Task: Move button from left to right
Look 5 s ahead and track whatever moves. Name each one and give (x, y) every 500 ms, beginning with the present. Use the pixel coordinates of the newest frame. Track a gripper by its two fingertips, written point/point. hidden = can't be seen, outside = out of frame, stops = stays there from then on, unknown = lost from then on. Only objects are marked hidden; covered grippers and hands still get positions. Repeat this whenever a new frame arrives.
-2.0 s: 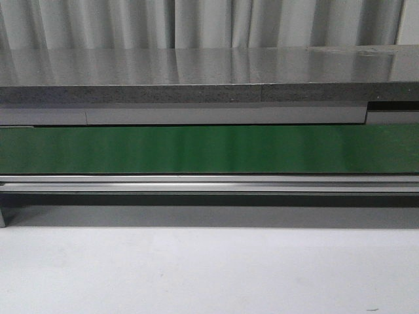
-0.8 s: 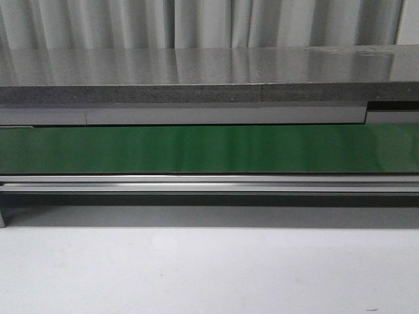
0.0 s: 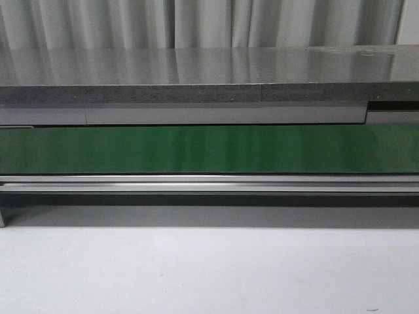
black push button with yellow cap: hidden hidden hidden hidden hidden hidden hidden hidden hidden (4, 138) (15, 141)

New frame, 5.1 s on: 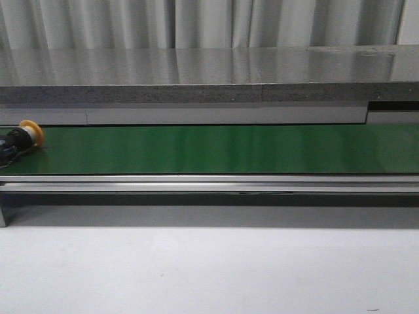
black push button with yellow cap: (18, 142) (35, 146) (65, 146) (95, 146) (126, 146) (156, 146) (187, 145) (218, 145) (249, 145) (282, 145) (313, 144)
robot's right gripper: outside outside outside outside outside outside outside outside (396, 52)/outside (306, 100)/(362, 114) (291, 127)/(344, 137)

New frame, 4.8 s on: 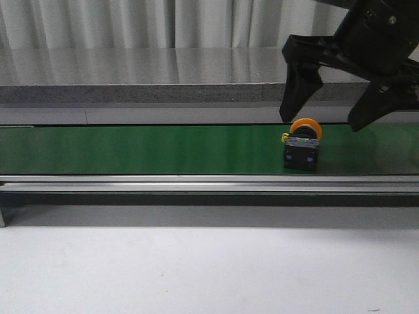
black push button with yellow cap: (302, 145) (327, 142) (343, 136) hidden hidden hidden hidden hidden hidden hidden hidden
robot's right gripper: (289, 113)/(342, 125) (300, 149)/(349, 155) (317, 127)/(348, 127) outside outside outside outside outside outside outside outside

